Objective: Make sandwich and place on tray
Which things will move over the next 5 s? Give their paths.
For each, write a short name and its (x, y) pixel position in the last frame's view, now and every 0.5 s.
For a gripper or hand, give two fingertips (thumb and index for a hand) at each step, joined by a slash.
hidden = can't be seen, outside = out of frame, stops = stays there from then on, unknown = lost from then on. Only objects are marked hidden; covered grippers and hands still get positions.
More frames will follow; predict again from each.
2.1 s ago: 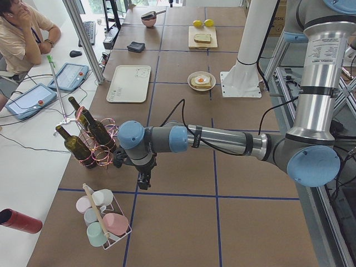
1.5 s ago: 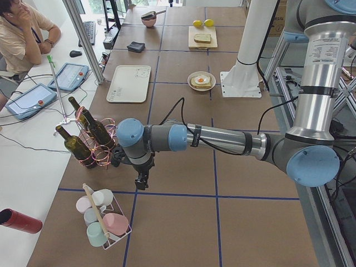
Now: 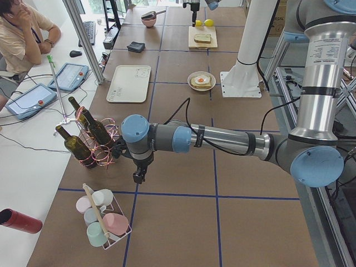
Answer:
bread slice: (202, 38) (202, 38) (202, 38) (202, 38) (202, 38) (202, 38) (202, 38) (202, 39) (200, 41) (195, 50) (194, 70)
robot's right gripper: (194, 28)/(195, 25) (197, 34)/(198, 31) (200, 37)/(201, 35) (201, 37)/(202, 35) (202, 36)/(203, 34) (202, 36)/(203, 34) (202, 37)/(203, 35) (202, 36)/(203, 36) (202, 36)/(202, 35) (195, 48)/(195, 48) (195, 67)/(195, 67)

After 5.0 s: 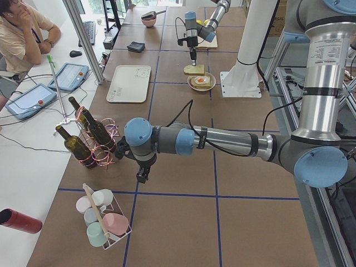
bread slice: (194, 70) (197, 74) (199, 78) (199, 78) (200, 78) hidden hidden hidden hidden hidden (200, 78)
robot's left gripper: (146, 178)/(154, 159) (146, 179)/(154, 160) (146, 179)/(154, 160) (146, 169)/(155, 150) (152, 145)/(159, 128) (166, 124)/(169, 109) (185, 106)/(183, 94) (201, 97)/(199, 89) (207, 95)/(205, 88) (206, 94)/(204, 87) (205, 92)/(204, 89)
robot's right gripper: (195, 67)/(195, 67) (198, 73)/(198, 73) (199, 74)/(199, 74) (198, 72)/(199, 72) (189, 49)/(192, 50) (178, 31)/(183, 32) (179, 24)/(182, 24) (182, 20)/(184, 20) stops

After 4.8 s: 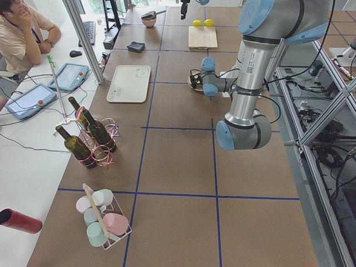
bread slice: (200, 78) (199, 78) (199, 78) (196, 76) (184, 70) (170, 65) (154, 64) (141, 66) (134, 72) (127, 78) (126, 78)
round white plate: (201, 81) (201, 81) (201, 80) (198, 79) (187, 72) (173, 67) (157, 66) (144, 68) (137, 75) (129, 81) (128, 82)
bread slice with fried egg: (201, 81) (201, 81) (201, 80) (198, 79) (186, 72) (173, 67) (156, 67) (144, 69) (137, 75) (129, 81) (129, 82)
hand on the left: (12, 16)/(23, 8) (13, 16)/(24, 8) (15, 16)/(25, 8) (17, 16)/(26, 8) (21, 16)/(28, 8) (24, 17)/(29, 9) (24, 17)/(29, 9) (23, 17)/(28, 10) (21, 17)/(26, 11) stops
robot's left gripper: (205, 93)/(204, 88) (204, 91)/(204, 91) (205, 92)/(204, 91) (204, 87)/(204, 87) (196, 80)/(196, 80) (182, 75)/(182, 75) (159, 72)/(159, 72) (143, 82)/(143, 82) (139, 87)/(139, 86) stops

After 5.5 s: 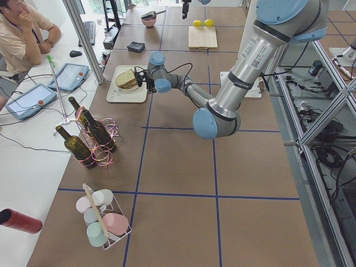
robot's left gripper: (151, 95)/(150, 90) (155, 112)/(155, 107) (151, 136)/(154, 129) (148, 154)/(152, 145) (161, 172)/(168, 155) (169, 176)/(175, 157) (158, 177)/(165, 158) (162, 187)/(167, 167) (164, 188)/(169, 168) (165, 192)/(171, 172) (168, 194)/(173, 174)
robot's right gripper: (184, 20)/(186, 19) (183, 14)/(184, 12) (185, 7)/(185, 4) (186, 3)/(185, 0) (186, 2)/outside (189, 2)/outside (189, 3)/outside stops

